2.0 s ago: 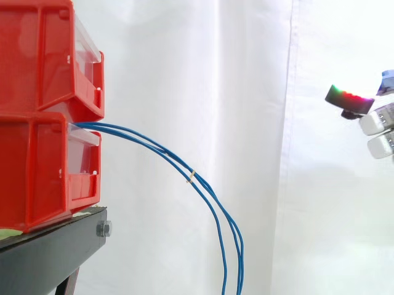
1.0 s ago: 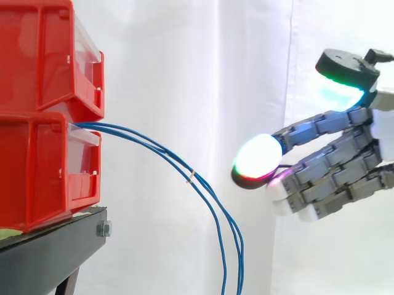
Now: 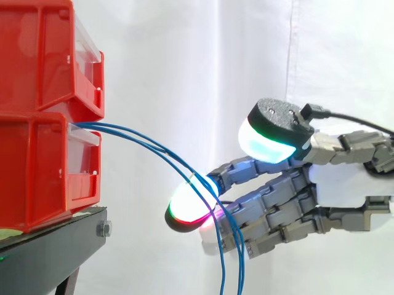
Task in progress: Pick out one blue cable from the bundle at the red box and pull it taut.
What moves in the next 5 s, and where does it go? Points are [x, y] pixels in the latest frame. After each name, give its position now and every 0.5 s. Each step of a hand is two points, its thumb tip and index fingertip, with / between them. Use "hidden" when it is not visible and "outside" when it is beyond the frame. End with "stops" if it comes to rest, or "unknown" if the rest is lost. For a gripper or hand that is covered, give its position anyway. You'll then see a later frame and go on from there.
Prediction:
blue cable with tape tag: [185, 178] [189, 179] [189, 181] [196, 179] [206, 177] [217, 167] [224, 158] [230, 149] [232, 153] [221, 163] [201, 177]
plain blue cable: [198, 176] [207, 173] [208, 174] [215, 173] [228, 168] [231, 160] [237, 156] [244, 152] [243, 151] [240, 152] [236, 156]
plain blue cable: [196, 176] [205, 174] [207, 174] [214, 172] [227, 168] [230, 161] [235, 153] [243, 145] [243, 152] [241, 154] [238, 153]
five-fingered robot hand: [246, 138]/[180, 207] [235, 126]/[168, 189] [228, 129]/[159, 185] [223, 134]/[160, 184] [216, 142]/[163, 183] [203, 129]/[158, 168] [209, 122]/[164, 160] [220, 118]/[174, 155] [214, 112]/[176, 159] [217, 116]/[176, 161] [228, 126]/[173, 160]

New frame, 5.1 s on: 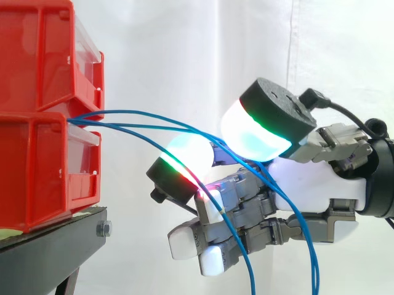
blue cable with tape tag: [197, 180] [207, 177] [211, 173] [215, 171] [219, 169] [217, 173] [223, 169] [229, 166] stops
plain blue cable: [235, 157] [236, 155] [233, 154] [233, 150] [233, 146] [230, 149] [232, 144] [233, 138] [234, 143] [238, 145] [239, 140]
plain blue cable: [237, 153] [238, 149] [236, 147] [233, 146] [230, 146] [225, 144] [228, 142] [231, 139] [235, 140] [239, 141] [239, 139]
five-fingered robot hand: [230, 128]/[173, 160] [206, 98]/[168, 159] [201, 118]/[172, 155] [197, 111]/[173, 154] [194, 104]/[174, 152] [195, 109]/[174, 152] [194, 105]/[176, 149] [194, 100]/[177, 145] [200, 103]/[179, 149] [202, 101]/[179, 149] [192, 97]/[179, 145]

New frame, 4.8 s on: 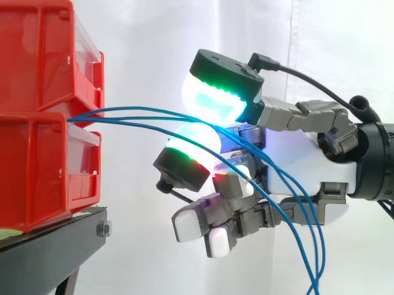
blue cable with tape tag: [230, 165] [221, 170] [216, 174] [211, 177] [204, 179] [203, 180] [202, 180] stops
plain blue cable: [236, 141] [243, 136] [245, 133] [239, 135] [233, 136] [233, 136] [237, 135] [238, 136] [232, 139] [241, 136] [238, 136]
five-fingered robot hand: [190, 96]/[179, 146] [195, 100]/[179, 144] [200, 95]/[179, 143] [197, 90]/[179, 144] [191, 97]/[180, 144] [194, 93]/[179, 144] [195, 86]/[175, 144] [195, 85]/[174, 145] [194, 102]/[180, 148] [195, 90]/[179, 146] [188, 95]/[179, 145]

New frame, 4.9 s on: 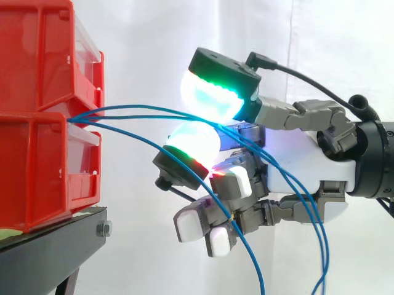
plain blue cable: [238, 139] [231, 142] [234, 146] [235, 146] [237, 146] [235, 147] [233, 147] [232, 147] [233, 146] [234, 146] [236, 140]
plain blue cable: [239, 136] [231, 139] [238, 137] [241, 138] [243, 139] [240, 140] [235, 141] [232, 142] [231, 142] [229, 143] [230, 136]
five-fingered robot hand: [188, 93]/[179, 144] [187, 104]/[179, 149] [202, 115]/[180, 149] [198, 111]/[180, 149] [191, 104]/[180, 149] [192, 104]/[180, 149] [199, 109]/[180, 149] [200, 110]/[180, 149] [197, 107]/[180, 150] [194, 105]/[180, 150] [201, 100]/[181, 142]

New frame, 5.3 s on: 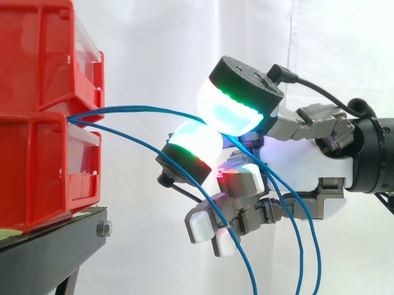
blue cable with tape tag: [196, 183] [195, 184] [191, 185] [188, 187] [185, 188] [183, 189] [180, 189] [182, 188] stops
plain blue cable: [235, 142] [243, 136] [244, 141] [241, 142] [236, 142] [231, 142] [225, 143] [228, 148] [231, 151] [231, 151] [242, 143]
plain blue cable: [228, 137] [246, 130] [247, 132] [245, 133] [239, 136] [232, 138] [226, 139] [229, 142] [233, 144] [233, 144] [246, 136]
five-fingered robot hand: [204, 104]/[182, 143] [217, 124]/[185, 141] [206, 104]/[182, 141] [190, 95]/[178, 141] [192, 99]/[176, 143] [194, 102]/[174, 144] [192, 105]/[170, 145] [188, 108]/[168, 149] [188, 112]/[171, 153] [190, 116]/[175, 155] [203, 112]/[184, 146]

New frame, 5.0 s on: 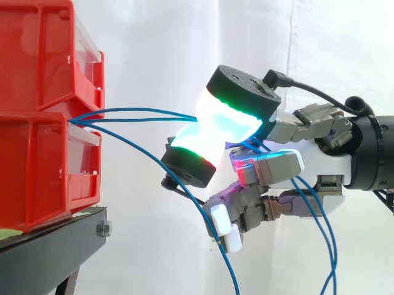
blue cable with tape tag: [184, 187] [183, 187] [180, 189] [180, 189] [180, 190] [177, 191] [170, 192] [175, 192] [175, 191] [181, 189] [182, 189]
plain blue cable: [242, 143] [238, 140] [235, 143] [232, 146] [234, 145] [233, 147] [234, 148] [234, 147] [233, 144] [239, 142] [247, 143]
plain blue cable: [246, 136] [243, 133] [237, 136] [234, 139] [236, 139] [233, 140] [237, 141] [236, 140] [231, 141] [237, 142] [243, 143]
five-fingered robot hand: [203, 112]/[184, 146] [213, 98]/[181, 146] [203, 88]/[178, 148] [195, 106]/[179, 151] [194, 97]/[179, 152] [196, 108]/[179, 152] [202, 104]/[176, 152] [193, 99]/[178, 153] [192, 107]/[180, 153] [197, 102]/[187, 150] [202, 101]/[195, 150]

